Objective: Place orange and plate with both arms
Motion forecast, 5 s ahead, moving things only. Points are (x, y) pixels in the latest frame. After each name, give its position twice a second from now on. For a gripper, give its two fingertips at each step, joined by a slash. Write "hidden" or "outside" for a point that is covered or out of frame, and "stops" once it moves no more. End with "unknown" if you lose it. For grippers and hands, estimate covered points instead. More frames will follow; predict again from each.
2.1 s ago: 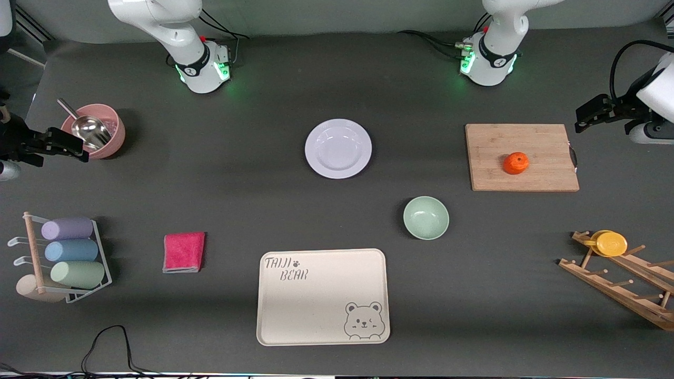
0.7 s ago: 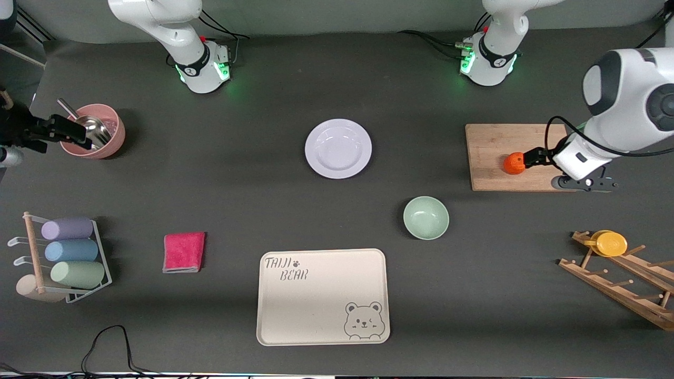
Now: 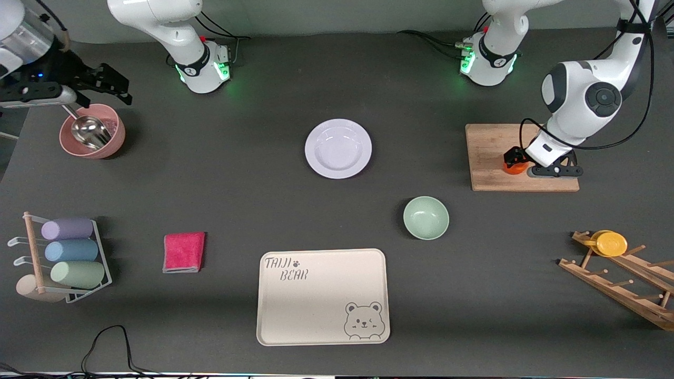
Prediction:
orange: (516, 163) (516, 163) (516, 163) (494, 155) (450, 144) hidden hidden hidden (343, 155) stops
robot's left gripper: (509, 165)/(538, 166) (507, 167)/(534, 167) (507, 167)/(527, 167) (494, 157)/(514, 158) (412, 142)/(434, 140) (345, 158)/(365, 154) (336, 164)/(355, 158) (351, 172)/(378, 164) (417, 175)/(451, 169) (478, 171)/(517, 165) (503, 167)/(543, 162)
robot's right gripper: (90, 105)/(129, 102) (119, 103)/(152, 98) (168, 115)/(187, 107) (217, 134)/(228, 122) (245, 144)/(248, 131) (258, 152)/(261, 140) (268, 152)/(271, 142) (274, 151)/(277, 142) (289, 147)/(289, 145) (294, 147)/(294, 145) (295, 149)/(296, 144)

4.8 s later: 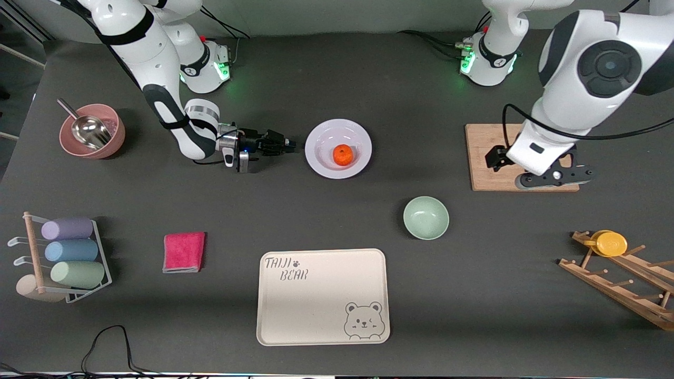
orange: (343, 155) (343, 155) (343, 155) (344, 156) (340, 165) (338, 179) (336, 231) (335, 287) (337, 296) stops
pale lavender plate: (338, 148) (338, 148) (338, 148) (340, 149) (335, 158) (333, 171) (330, 223) (330, 279) (331, 289) stops
robot's left gripper: (496, 168)/(536, 163) (512, 169)/(552, 164) (542, 167)/(581, 164) (570, 141)/(613, 137) (569, 138)/(612, 134) (561, 133)/(604, 130) (560, 134)/(603, 132) (555, 136)/(596, 135) stops
robot's right gripper: (295, 149)/(296, 144) (301, 149)/(303, 145) (308, 149)/(310, 145) (311, 149)/(311, 148) (304, 156)/(304, 156) (300, 159)/(300, 158) (295, 218)/(295, 218) (295, 273)/(295, 273) (299, 282)/(299, 282) stops

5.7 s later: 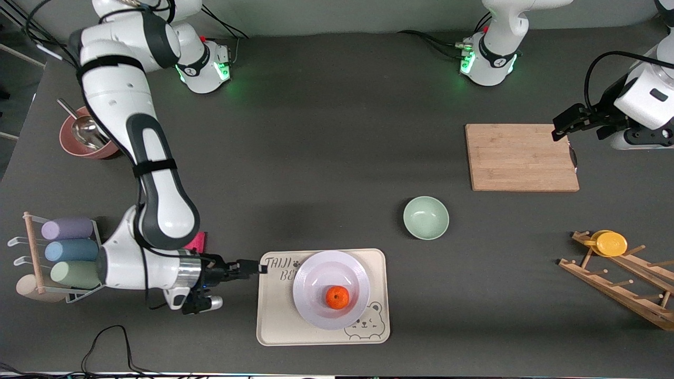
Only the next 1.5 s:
robot's right gripper: (250, 275)/(266, 271) (150, 239)/(180, 236) (57, 179)/(95, 179) (48, 164)/(88, 164)

